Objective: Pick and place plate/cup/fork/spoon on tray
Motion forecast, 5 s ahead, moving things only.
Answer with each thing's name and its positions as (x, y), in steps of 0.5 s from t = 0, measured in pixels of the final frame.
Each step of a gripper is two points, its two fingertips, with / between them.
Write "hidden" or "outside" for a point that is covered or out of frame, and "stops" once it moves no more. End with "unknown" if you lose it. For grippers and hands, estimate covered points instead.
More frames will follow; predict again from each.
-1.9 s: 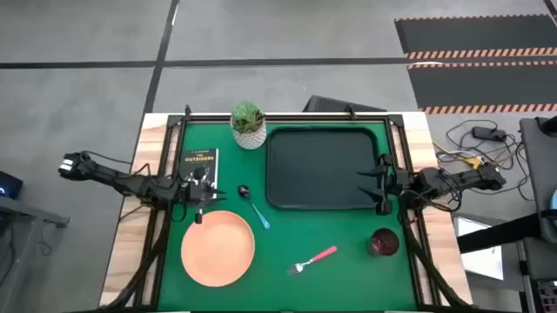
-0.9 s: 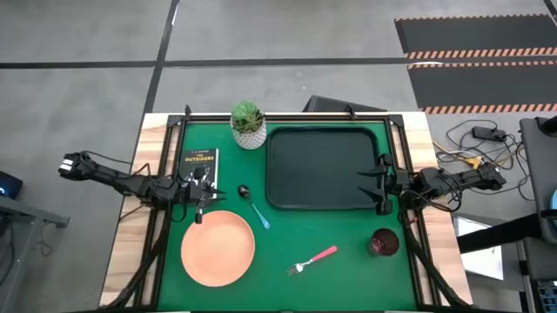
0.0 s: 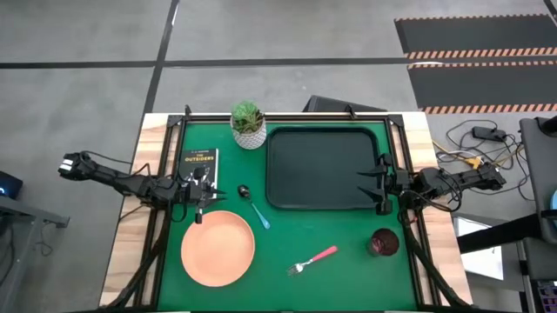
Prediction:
left gripper: (226, 193)/(226, 198) (226, 193)/(226, 198) (225, 190)/(225, 195) (223, 181)/(223, 186) (221, 172)/(221, 177) (228, 172)/(229, 176) (250, 184)/(250, 190) (250, 199)/(247, 205) (256, 203)/(250, 210) stops
right gripper: (357, 173)/(357, 187) (357, 172)/(357, 186) (359, 170)/(360, 183) (365, 164)/(366, 177) (371, 158)/(372, 171) (376, 152)/(377, 165) (377, 150)/(379, 164) (372, 152)/(373, 165) stops

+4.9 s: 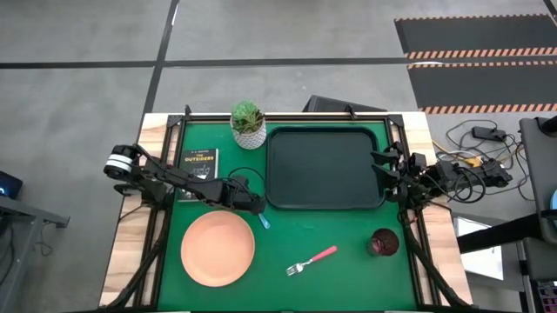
spoon with blue handle: (253, 206) (252, 203) (251, 203) (251, 203) (251, 203) (251, 203) (251, 203) (249, 202) (254, 189) (272, 210) (281, 218)
peach round plate: (218, 249) (218, 249) (218, 249) (218, 249) (218, 249) (218, 249) (218, 249) (218, 248) (209, 252) stops
left gripper: (256, 203)/(248, 210) (254, 202)/(248, 207) (253, 201)/(248, 205) (255, 199)/(245, 206) (256, 203)/(242, 212) (258, 205)/(241, 214) (259, 206)/(243, 214) (253, 207)/(246, 210) (256, 192)/(253, 195) (275, 209)/(273, 212) (287, 215)/(285, 219)
right gripper: (371, 152)/(372, 165) (371, 152)/(372, 165) (371, 152)/(372, 165) (370, 152)/(372, 165) (369, 153)/(371, 166) (369, 153)/(371, 166) (369, 154)/(370, 167) (368, 154)/(370, 167) (368, 154)/(369, 167) (364, 163)/(366, 177) (333, 174)/(333, 190)

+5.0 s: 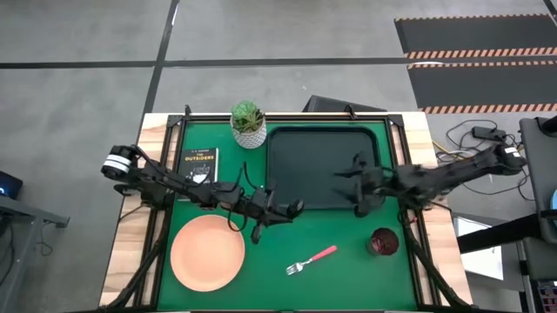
spoon with blue handle: (281, 218) (277, 231) (276, 239) (275, 247) (274, 255) (274, 257) (272, 260) (272, 262) (272, 262) (273, 261) (286, 244)
left gripper: (287, 215)/(285, 219) (285, 227)/(282, 231) (283, 236)/(281, 240) (282, 245)/(279, 249) (280, 254)/(278, 258) (281, 256)/(278, 261) (281, 258)/(278, 263) (280, 260)/(277, 264) (280, 259)/(277, 264) (285, 252)/(281, 259) (289, 234)/(285, 240)
right gripper: (333, 174)/(333, 190) (309, 200)/(312, 217) (307, 207)/(310, 223) (304, 214)/(308, 230) (302, 221)/(305, 237) (290, 232)/(294, 246) (282, 245)/(285, 254) (279, 252)/(282, 256) (279, 252)/(281, 255) (281, 251)/(283, 254) (295, 234)/(296, 237)

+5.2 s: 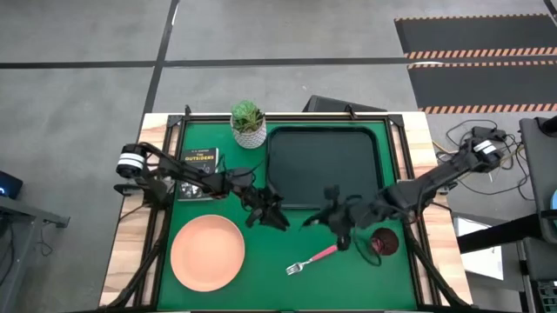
spoon with blue handle: (294, 232) (296, 192) (292, 183) (289, 181) (289, 181) (286, 177) (284, 173) (283, 173) stops
left gripper: (290, 224)/(285, 230) (292, 194)/(291, 201) (295, 183)/(296, 190) (293, 178)/(294, 183) (292, 179)/(292, 183) (288, 176)/(290, 179) (284, 173)/(287, 176) (282, 173)/(286, 176) (282, 172)/(286, 175) (279, 170)/(287, 175) (277, 168)/(291, 177)
right gripper: (303, 223)/(304, 225) (305, 182)/(305, 185) (301, 172)/(301, 175) (298, 170)/(298, 172) (298, 169)/(298, 172) (308, 162)/(305, 170) (318, 156)/(312, 167) (323, 155)/(317, 164) stops

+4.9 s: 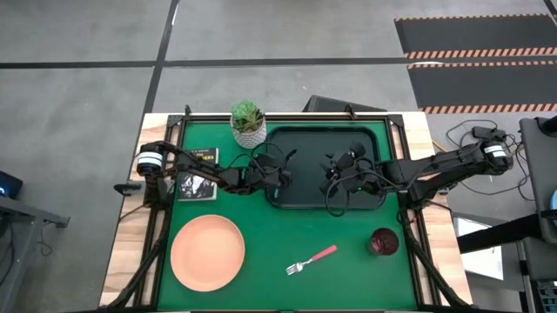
fork with pink handle: (312, 260) (312, 260) (312, 260) (312, 260) (312, 260) (312, 260) hidden hidden (291, 237) (285, 188) (287, 174)
left gripper: (276, 168)/(290, 177) (281, 169)/(296, 177) (267, 199)/(270, 208) (255, 205)/(254, 215) (246, 201)/(245, 211) (242, 199)/(240, 208) (243, 199)/(242, 209) (239, 195)/(238, 204) (233, 190)/(232, 200) (225, 185)/(224, 196) (223, 184)/(222, 195)
right gripper: (325, 155)/(319, 163) (326, 156)/(320, 165) (325, 169)/(320, 176) (308, 208)/(303, 216) (305, 239)/(305, 249) (306, 256)/(310, 268) (308, 259)/(310, 265) (307, 258)/(309, 262) (293, 237)/(291, 240) (286, 183)/(282, 185) (289, 170)/(284, 171)

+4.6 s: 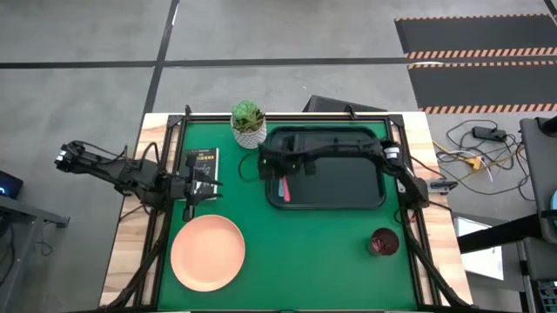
fork with pink handle: (284, 176) (288, 174) (292, 172) (296, 170) stops
right gripper: (285, 171)/(281, 172) (290, 170)/(285, 170) (294, 168)/(289, 168) (298, 166)/(293, 166) (300, 165)/(290, 166) (299, 160)/(288, 162) (306, 208)/(296, 212) (341, 238)/(332, 245) (360, 243)/(351, 250) (375, 238)/(366, 245) (376, 240)/(366, 245)

